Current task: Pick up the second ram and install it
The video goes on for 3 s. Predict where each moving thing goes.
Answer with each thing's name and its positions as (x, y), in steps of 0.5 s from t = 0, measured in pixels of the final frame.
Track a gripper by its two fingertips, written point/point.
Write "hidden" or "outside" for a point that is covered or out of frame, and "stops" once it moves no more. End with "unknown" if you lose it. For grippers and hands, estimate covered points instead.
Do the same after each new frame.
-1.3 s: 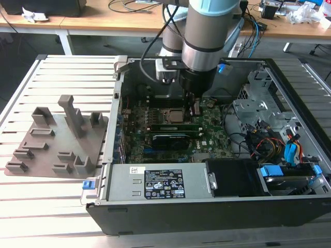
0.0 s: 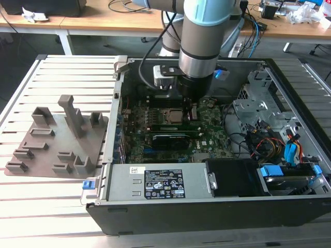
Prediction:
gripper: (184, 127)/(184, 128) (169, 128)/(169, 128) (164, 129)/(164, 129) (164, 130)/(164, 130) (170, 127)/(170, 127) (177, 122)/(177, 123) (178, 112)/(179, 112)

